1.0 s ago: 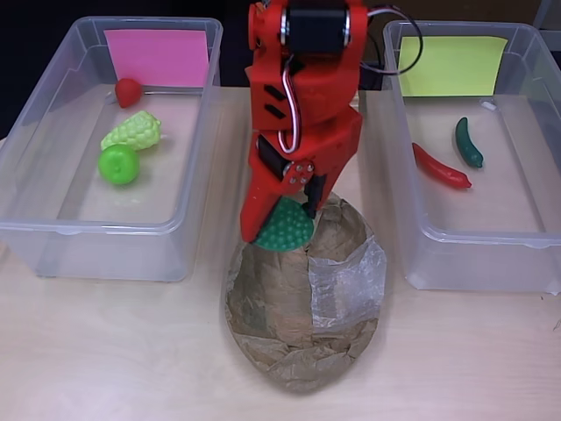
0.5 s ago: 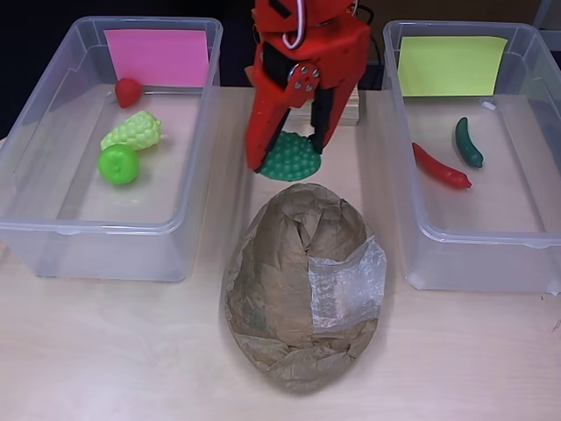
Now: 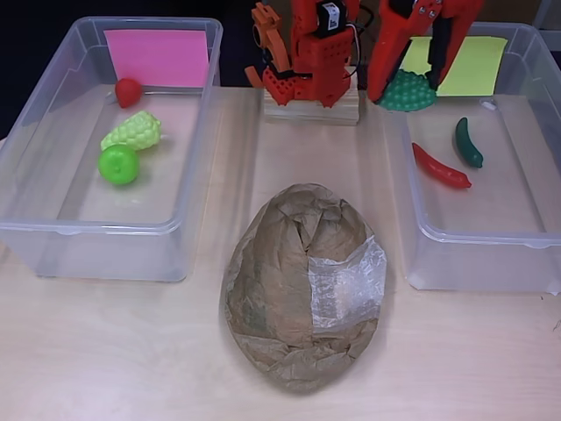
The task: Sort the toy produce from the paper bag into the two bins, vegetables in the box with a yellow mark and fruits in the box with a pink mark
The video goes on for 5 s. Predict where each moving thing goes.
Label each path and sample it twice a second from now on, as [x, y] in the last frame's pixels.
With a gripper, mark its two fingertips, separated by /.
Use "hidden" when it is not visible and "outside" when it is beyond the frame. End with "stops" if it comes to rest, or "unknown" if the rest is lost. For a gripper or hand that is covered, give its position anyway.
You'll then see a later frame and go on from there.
dark green bumpy toy vegetable: [407, 90] [434, 84] [445, 95] [445, 108] [434, 119] [430, 124] stops
gripper: [432, 90]/[389, 102] [461, 86]/[422, 96] [470, 96]/[436, 109] [467, 107]/[431, 120] [470, 105]/[419, 124] [487, 97]/[431, 123] [483, 83]/[424, 105] [469, 110]/[457, 118] [353, 134]/[353, 134] [321, 153]/[320, 153] [303, 170]/[303, 170]

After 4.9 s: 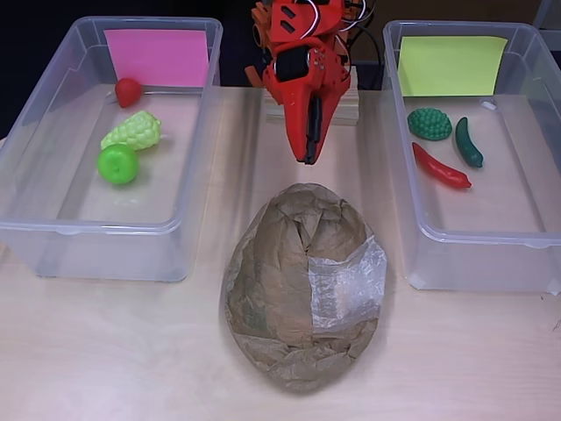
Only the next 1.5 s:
gripper: [307, 168]/[307, 168] [296, 165]/[296, 165] stops

